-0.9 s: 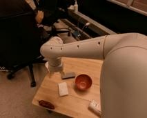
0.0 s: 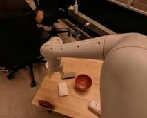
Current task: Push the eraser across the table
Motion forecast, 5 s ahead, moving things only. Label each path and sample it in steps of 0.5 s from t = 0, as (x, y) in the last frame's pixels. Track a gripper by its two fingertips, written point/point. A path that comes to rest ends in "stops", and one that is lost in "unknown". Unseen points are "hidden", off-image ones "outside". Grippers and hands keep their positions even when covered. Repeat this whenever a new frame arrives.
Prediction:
grey and black eraser: (68, 76) (68, 76) (68, 76) (68, 76) (68, 76) (68, 76) (68, 76) (68, 76) (68, 76) (69, 75) (70, 72)
robot's right gripper: (52, 77)/(66, 76) (52, 77)/(66, 76) (52, 77)/(66, 76) (52, 80)/(65, 78) (58, 80)/(70, 79) (62, 80)/(69, 79) (63, 78)/(72, 78) (65, 79)/(70, 79) (65, 80)/(71, 79) (67, 80)/(72, 79) (68, 75)/(73, 75)

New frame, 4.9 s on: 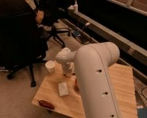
grey and black eraser: (70, 73) (71, 69) (72, 67) (72, 65) (72, 63) (72, 62) hidden hidden hidden hidden hidden
robot's right gripper: (68, 76)/(73, 76) (67, 72)/(72, 72) (69, 70)/(74, 70) (69, 68)/(74, 68) (68, 64)/(73, 65) (63, 61)/(68, 62) (61, 60)/(66, 61) (61, 60)/(66, 61) (65, 62)/(70, 62) (70, 63)/(75, 64) (75, 65)/(79, 65)

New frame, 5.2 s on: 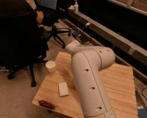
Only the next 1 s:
robot's right gripper: (77, 66)/(82, 66) (85, 69)/(89, 69) (89, 72)/(96, 73)

